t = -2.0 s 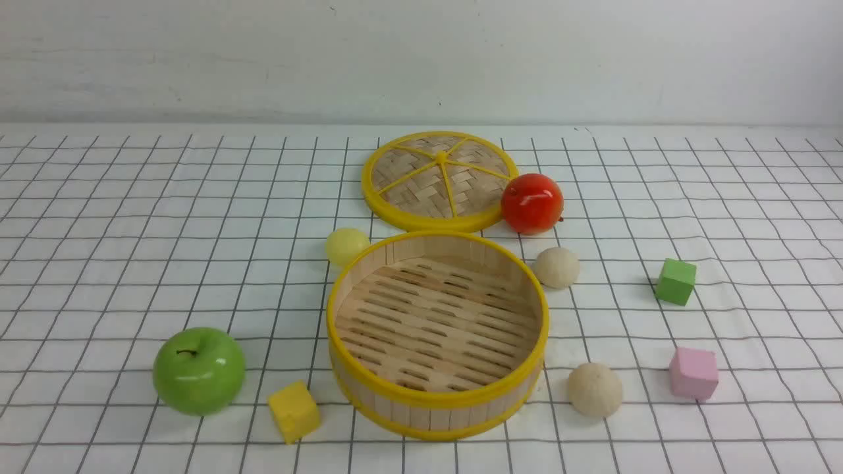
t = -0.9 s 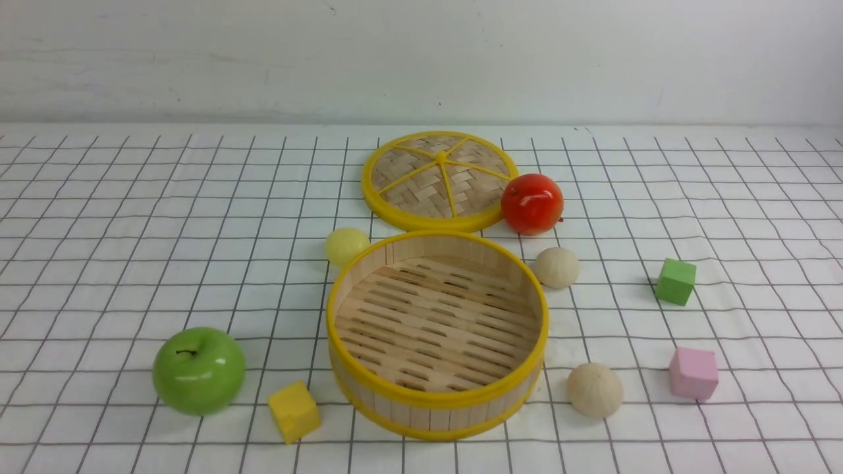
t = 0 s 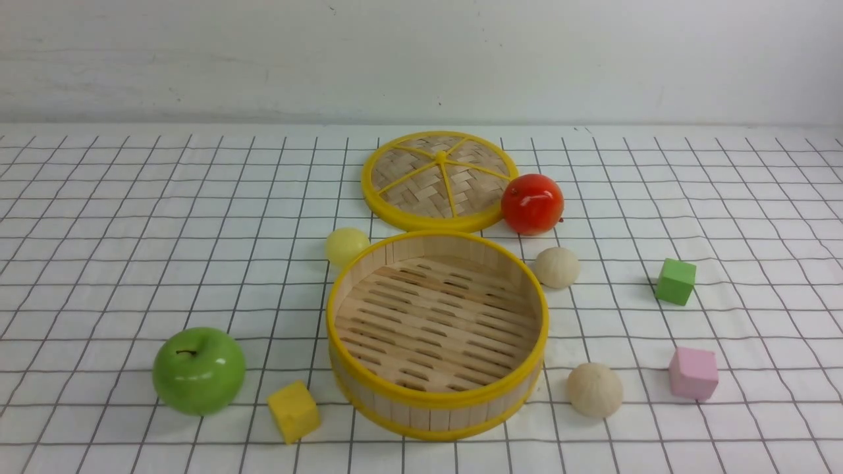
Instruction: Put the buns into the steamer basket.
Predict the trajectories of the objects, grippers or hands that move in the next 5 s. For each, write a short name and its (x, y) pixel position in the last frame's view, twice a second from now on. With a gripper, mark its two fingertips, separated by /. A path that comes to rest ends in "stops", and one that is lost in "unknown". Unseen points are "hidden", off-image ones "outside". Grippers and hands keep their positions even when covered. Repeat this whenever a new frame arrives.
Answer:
yellow bun: (348, 249) (348, 249) (347, 249) (347, 249) (346, 249) (337, 225) (341, 194) (398, 284) (398, 290) stops
robot's left gripper: outside outside/(35, 272) (223, 211)/(250, 205) (338, 221)/(359, 218) (344, 233)/(364, 232) (349, 244)/(350, 244) (342, 176)/(342, 176) (403, 262)/(405, 262) (383, 268)/(420, 271) (237, 28)/(284, 32) outside

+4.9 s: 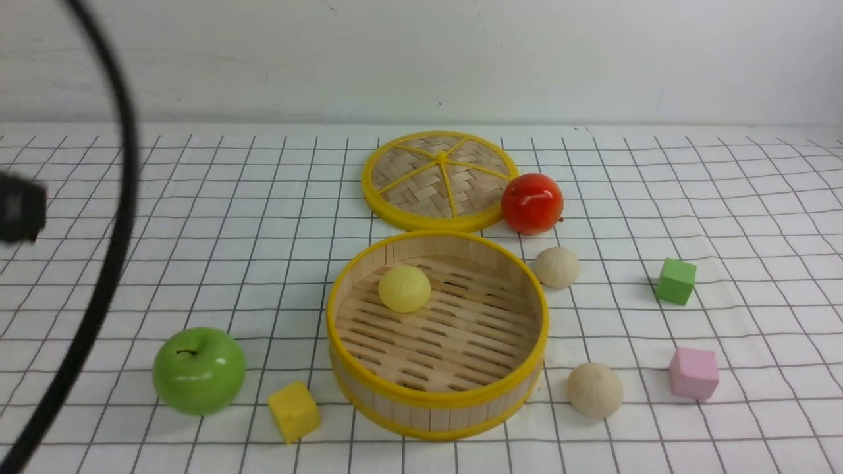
robot's left gripper: (16, 197)/(16, 197) outside outside outside outside outside outside stops

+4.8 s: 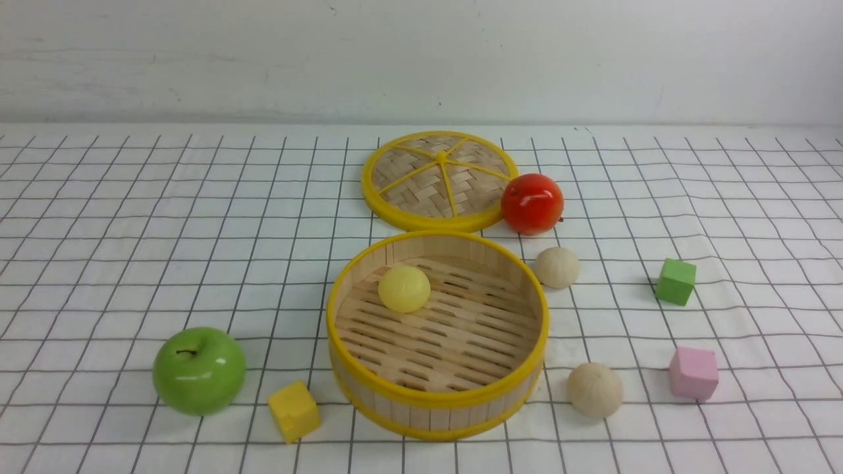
white bun: (594, 390) (594, 390) (594, 390) (596, 389) (585, 342) (476, 328) (434, 359) stops
white bun: (556, 267) (556, 267) (556, 267) (556, 267) (556, 267) hidden hidden (556, 267) (558, 267) (529, 247) (493, 263)
robot's right gripper: outside outside (621, 342)/(649, 338) (575, 385)/(600, 380) (602, 352)/(605, 351) (468, 312)/(470, 311) (434, 351)/(467, 339) (556, 179)/(591, 178) (537, 261)/(562, 260) (554, 213)/(556, 213) (474, 270)/(478, 270)

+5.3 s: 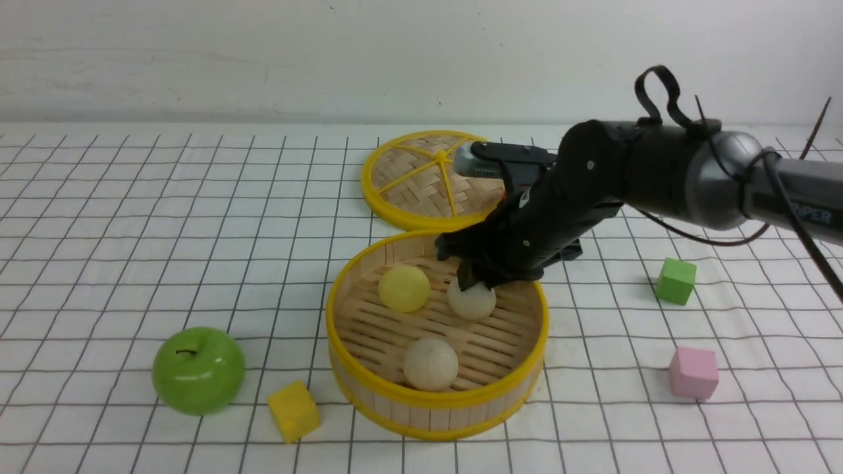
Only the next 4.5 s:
robot's right gripper: (460, 279)/(483, 278) (606, 139)/(651, 130) (799, 243)/(799, 243) outside outside outside stops

